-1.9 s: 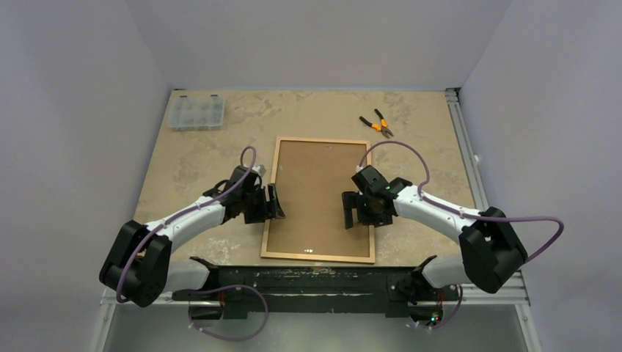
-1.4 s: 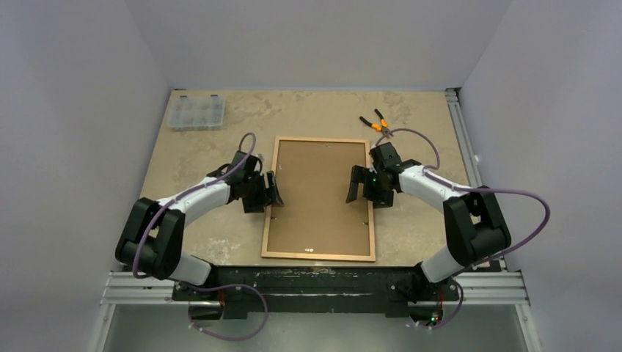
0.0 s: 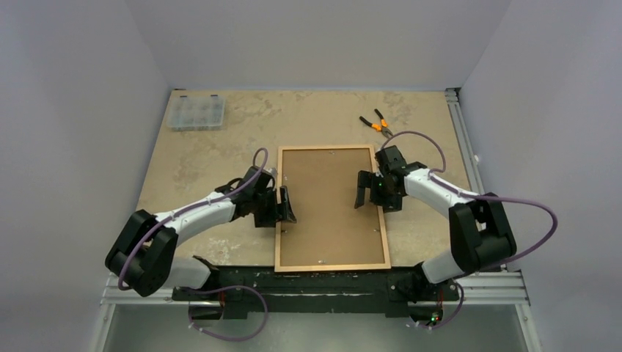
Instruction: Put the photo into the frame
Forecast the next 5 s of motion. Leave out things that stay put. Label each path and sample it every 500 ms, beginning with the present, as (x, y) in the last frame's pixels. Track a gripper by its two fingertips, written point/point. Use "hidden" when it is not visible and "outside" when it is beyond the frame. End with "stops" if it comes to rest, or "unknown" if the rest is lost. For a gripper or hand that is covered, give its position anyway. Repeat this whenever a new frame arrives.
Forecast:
robot's left gripper: (278, 224)/(295, 220) (274, 207)/(290, 202) (281, 201)/(296, 196) (284, 205)/(299, 201) (284, 206)/(299, 201) (284, 206)/(299, 201) (283, 205)/(299, 201) (279, 192)/(296, 188) (278, 182)/(294, 179) (278, 179)/(292, 177) (285, 178)/(289, 177)
robot's right gripper: (356, 206)/(380, 210) (356, 175)/(379, 179) (355, 176)/(377, 179) (361, 183)/(383, 187) (367, 175)/(383, 177) (379, 176)/(381, 176) (368, 176)/(387, 179) (363, 185)/(383, 191) stops

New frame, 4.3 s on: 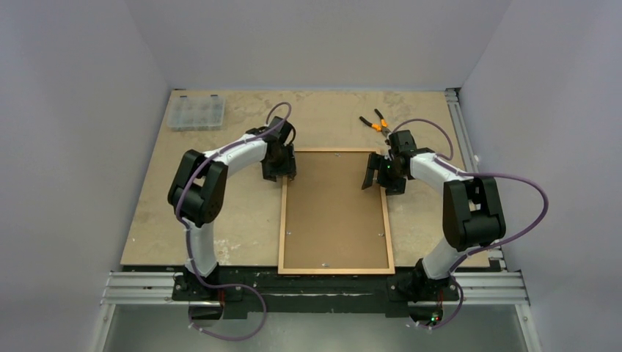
robot's left gripper: (278, 180)/(292, 177) (285, 178)/(289, 177) (286, 178)/(290, 177) (284, 179)/(297, 177) (280, 175)/(292, 173) (283, 176)/(290, 175) (286, 176)/(289, 175) (280, 193)/(298, 188) (286, 203)/(302, 195) (297, 171)/(313, 164) (298, 170)/(317, 166)
robot's right gripper: (363, 187)/(382, 193) (363, 187)/(382, 193) (364, 187)/(382, 193) (364, 187)/(383, 193) (364, 187)/(383, 193) (364, 187)/(382, 193) (364, 188)/(382, 193) (363, 190)/(382, 195) (365, 198)/(384, 203) (360, 216)/(380, 219) (352, 227)/(372, 230)

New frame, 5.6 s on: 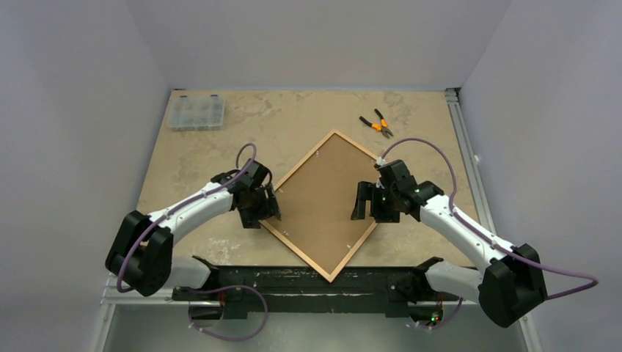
wooden picture frame: (331, 200) (338, 198) (350, 223) (349, 222) (349, 222) (344, 209) (340, 204) (339, 204) (339, 204) (338, 204) (331, 206)
robot's left gripper: (262, 226)/(280, 219) (271, 225)/(276, 223) (280, 203)/(281, 203) (268, 202)/(285, 198) (280, 218)/(294, 211) (281, 200)/(296, 192) (272, 196)/(288, 190) (267, 196)/(282, 194) (273, 194)/(274, 194) (272, 202)/(287, 198) (261, 210)/(277, 206)
robot's right gripper: (352, 217)/(373, 220) (350, 213)/(371, 216) (362, 198)/(382, 204) (384, 193)/(408, 204) (397, 200)/(418, 216) (392, 196)/(411, 211) (384, 190)/(403, 203) (383, 191)/(403, 203) (383, 191)/(403, 203) (382, 191)/(402, 203) (370, 196)/(391, 203)

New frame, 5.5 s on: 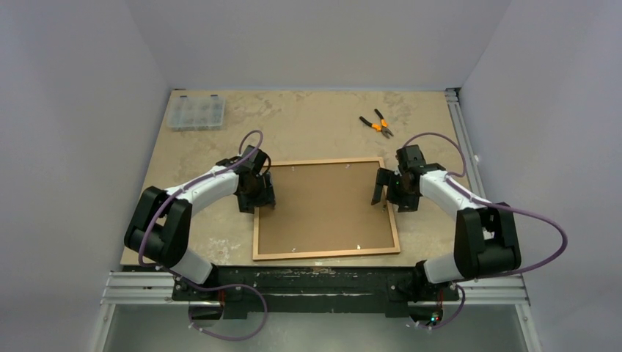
wooden picture frame: (324, 207) (324, 207) (324, 207) (323, 207) (323, 207) (321, 207) (308, 206) (303, 206) stops
robot's left gripper: (257, 211)/(273, 207) (257, 212)/(273, 208) (257, 212)/(273, 208) (256, 212)/(272, 208) (257, 212)/(273, 208) (242, 204)/(264, 200) (275, 201)/(301, 210) (325, 235)/(340, 259) (346, 247)/(355, 268) (347, 248)/(353, 262) (350, 249)/(351, 251)
robot's right gripper: (373, 203)/(396, 209) (377, 207)/(399, 213) (382, 208)/(389, 210) (387, 208)/(388, 208) (371, 198)/(391, 205) (370, 199)/(390, 206) (357, 201)/(376, 207) (348, 203)/(366, 210) (360, 206)/(377, 215) (357, 207)/(372, 216) (355, 207)/(368, 217)

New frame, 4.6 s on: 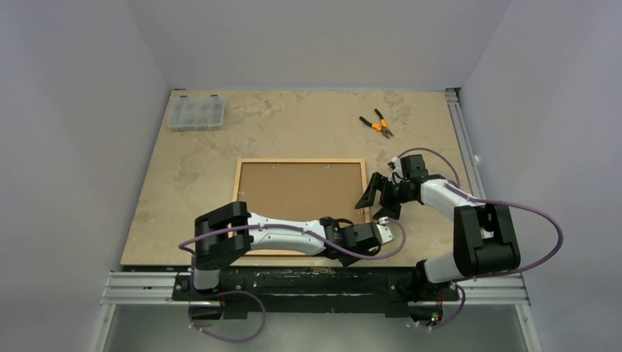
wooden picture frame: (301, 206) (297, 206) (292, 205) (288, 204) (289, 197) (294, 185) (298, 174) (299, 173) (295, 170) (289, 165) (286, 170)
robot's left gripper: (348, 249)/(352, 257) (350, 248)/(351, 250) (347, 242)/(348, 244) (343, 240)/(345, 243) (333, 211)/(349, 235) (322, 207)/(336, 234) (314, 203)/(326, 223) (313, 205)/(315, 209) (308, 200)/(311, 205) (295, 195)/(299, 200) (284, 198)/(288, 204)
robot's right gripper: (357, 207)/(372, 216) (354, 207)/(367, 218) (350, 211)/(360, 221) (351, 220)/(353, 222) (352, 211)/(353, 214) (352, 198)/(353, 202) (353, 190)/(354, 193) (354, 190)/(354, 193) (354, 181)/(359, 197) (367, 152)/(381, 155) (373, 153)/(392, 130)

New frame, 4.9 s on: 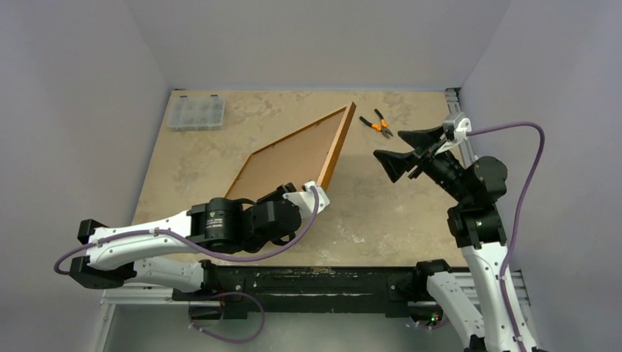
wooden picture frame: (286, 168) (290, 177) (292, 181) (294, 183) (295, 183) (295, 184) (289, 183) (273, 175) (276, 158) (282, 140) (296, 137)
robot's left gripper: (286, 197)/(290, 203) (284, 205)/(287, 213) (287, 209)/(289, 217) (290, 211)/(292, 219) (290, 211)/(293, 220) (290, 210)/(292, 219) (293, 200)/(306, 229) (284, 177)/(305, 207) (280, 167)/(304, 196) (302, 184)/(326, 211) (307, 201)/(332, 222)
robot's right gripper: (376, 149)/(397, 132) (357, 174)/(362, 138) (343, 215)/(335, 177) (322, 222)/(315, 194) (321, 208)/(320, 189) (320, 208)/(319, 194) (320, 209)/(319, 198) (315, 201)/(315, 193) (312, 180)/(313, 173) (316, 165)/(320, 161) (337, 164)/(340, 163)

